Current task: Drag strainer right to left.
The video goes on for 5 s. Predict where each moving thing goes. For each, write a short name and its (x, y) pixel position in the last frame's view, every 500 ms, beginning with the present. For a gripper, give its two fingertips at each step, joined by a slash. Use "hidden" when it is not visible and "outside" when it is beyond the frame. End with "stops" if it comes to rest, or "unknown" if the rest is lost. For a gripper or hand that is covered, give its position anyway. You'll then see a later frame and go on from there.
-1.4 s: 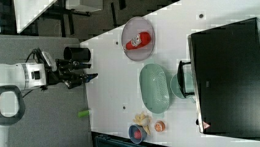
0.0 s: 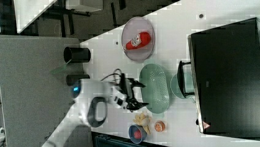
green strainer: (155, 89) (155, 89) (154, 89) (149, 90) (141, 92) (133, 94) (126, 92) (118, 91) (114, 91) (109, 91) (109, 92)
robot gripper: (146, 86)/(149, 104) (150, 85)/(152, 101) (154, 83)/(155, 99) (148, 84)/(150, 100) (140, 86)/(141, 101) (131, 88)/(133, 103) (124, 86)/(125, 100) (117, 84)/(118, 97) (113, 85)/(114, 97) (110, 85)/(112, 97) (103, 81)/(107, 95)

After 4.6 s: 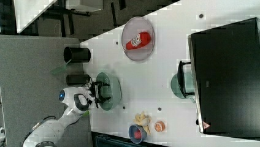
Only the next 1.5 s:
robot gripper: (110, 85)/(111, 97) (102, 80)/(106, 95) (94, 76)/(101, 92) (86, 71)/(96, 90)

